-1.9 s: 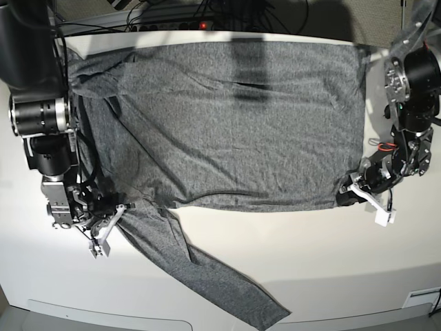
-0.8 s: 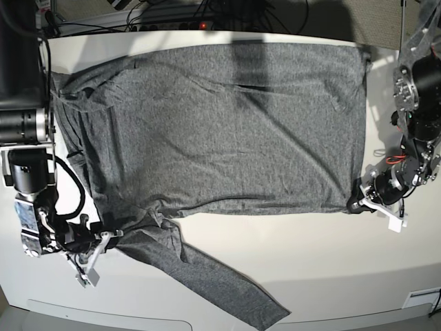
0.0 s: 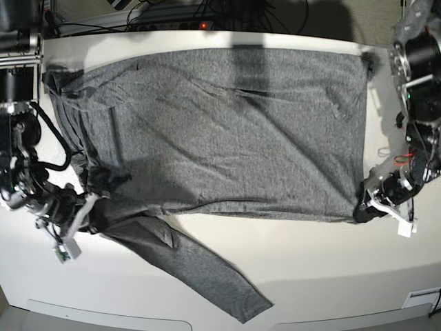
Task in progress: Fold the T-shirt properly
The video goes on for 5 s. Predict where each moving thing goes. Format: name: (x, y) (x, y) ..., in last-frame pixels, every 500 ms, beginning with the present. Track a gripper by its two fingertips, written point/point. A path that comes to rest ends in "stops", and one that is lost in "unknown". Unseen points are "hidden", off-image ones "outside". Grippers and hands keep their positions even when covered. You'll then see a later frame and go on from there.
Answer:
grey long-sleeved T-shirt: (212, 144) (209, 133) (203, 123) (200, 117) (200, 116) (200, 116) (200, 116) (200, 116) (199, 116) (201, 114) (205, 113)
robot's left gripper: (351, 219)/(350, 219) (360, 188)/(359, 188) (375, 147)/(374, 147) (370, 118)/(369, 118) (381, 124)/(363, 120) (383, 131)/(366, 127) stops
robot's right gripper: (108, 235)/(107, 236) (72, 209)/(71, 209) (77, 161)/(75, 161) (76, 137)/(75, 138) (82, 157)/(63, 165) (127, 230)/(109, 234) (133, 245)/(115, 248) (135, 221)/(118, 223) (125, 217)/(124, 217) (145, 236)/(144, 236) (212, 202)/(212, 202)

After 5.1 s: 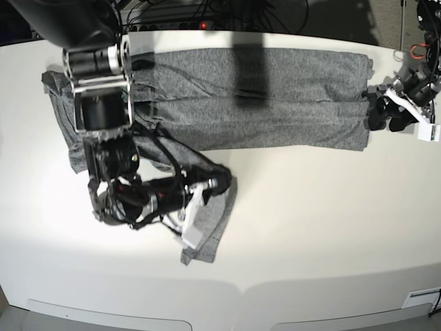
robot's left gripper: (383, 130)/(366, 127) (383, 130)/(366, 127) (382, 130)/(365, 127) (377, 145)/(359, 139) (276, 170)/(254, 154) (205, 182)/(185, 167) (213, 191)/(193, 180) (199, 176)/(198, 175) (235, 203)/(234, 202) (333, 139)/(332, 138) (366, 119)/(365, 119)
robot's right gripper: (222, 193)/(221, 193) (255, 131)/(254, 132) (284, 121)/(274, 133) (256, 158)/(240, 174) (103, 166)/(85, 172) (77, 140)/(60, 142) (77, 140)/(60, 143) (77, 142)/(60, 145) (78, 147)/(62, 149) stops

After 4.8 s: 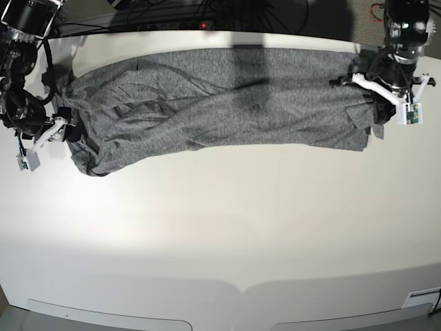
grey long-sleeved T-shirt: (207, 104) (207, 104) (207, 104) (207, 104) (206, 104) (221, 103) (260, 102) (277, 105) (243, 107) (238, 107) (238, 107)
robot's left gripper: (368, 122)/(367, 122) (393, 117)/(369, 118) (399, 122)/(375, 119) (395, 107)/(382, 105) (352, 103)/(340, 99) (343, 93)/(342, 92) (404, 106)/(402, 105) (419, 133)/(416, 132) (333, 130)/(330, 128) (273, 123)/(269, 121) (257, 154)/(238, 139)
robot's right gripper: (78, 148)/(62, 150) (79, 149)/(63, 151) (80, 145)/(63, 147) (80, 143)/(63, 145) (80, 143)/(64, 145) (80, 143)/(64, 145) (86, 153)/(70, 154) (102, 149)/(86, 150) stops

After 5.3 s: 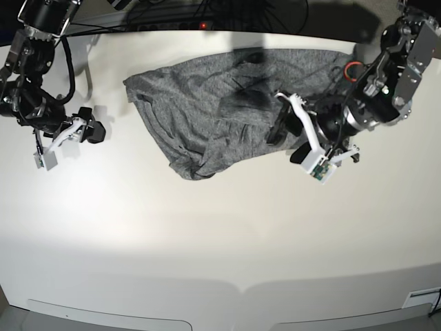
robot's left gripper: (284, 153)/(266, 136) (285, 145)/(285, 145) (283, 110)/(283, 110) (227, 49)/(227, 49) (253, 75)/(253, 75) (254, 46)/(254, 45) (318, 124)/(318, 124) (339, 113)/(321, 104) stops
robot's right gripper: (100, 148)/(84, 150) (100, 146)/(84, 147) (100, 146)/(84, 147) (99, 146)/(83, 147) (100, 148)/(84, 149) (101, 148)/(85, 150) (106, 145)/(94, 148) (146, 129)/(132, 137) (144, 144)/(143, 144) (148, 137)/(127, 148) (168, 132)/(147, 140)

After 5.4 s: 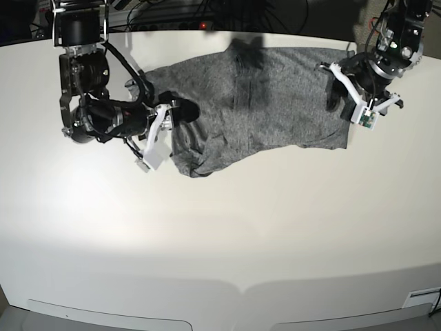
grey long-sleeved T-shirt: (244, 105) (236, 108) (247, 109) (257, 110) (269, 110) (268, 109) (265, 109) stops
robot's left gripper: (341, 116)/(323, 106) (344, 118)/(326, 108) (342, 111)/(325, 103) (312, 112)/(296, 104) (304, 111)/(288, 103) (304, 112)/(288, 103) (331, 134)/(314, 123) (252, 149)/(234, 134) (240, 157)/(223, 143) (245, 146)/(244, 145) (249, 120)/(248, 119)
robot's right gripper: (191, 119)/(177, 127) (157, 139)/(156, 140) (159, 162)/(158, 163) (272, 151)/(271, 152) (329, 145)/(328, 146) (372, 127)/(358, 150) (269, 213)/(248, 227) (132, 161)/(112, 168) (116, 150)/(97, 155) stops

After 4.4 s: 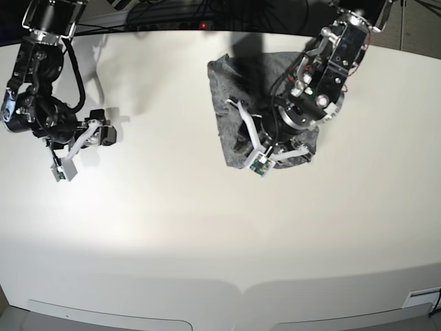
grey long-sleeved T-shirt: (265, 109) (265, 108) (274, 105) (288, 102) (294, 107) (288, 113) (292, 122) (320, 132) stops
robot's left gripper: (243, 152)/(235, 145) (243, 130)/(242, 129) (305, 96)/(304, 95) (337, 79)/(336, 78) (363, 106)/(362, 106) (329, 145)/(328, 144) (352, 162)/(351, 161) (373, 163)/(360, 158) (384, 162)/(383, 162) (363, 118)/(363, 117) (385, 127)/(384, 127)
robot's right gripper: (116, 149)/(97, 155) (117, 151)/(98, 156) (117, 151)/(98, 156) (117, 152)/(98, 157) (121, 153)/(102, 158) (121, 153)/(102, 158) (121, 153)/(102, 158) (121, 153)/(102, 158) (122, 152)/(103, 157) (127, 152)/(108, 157) (127, 153)/(108, 158)

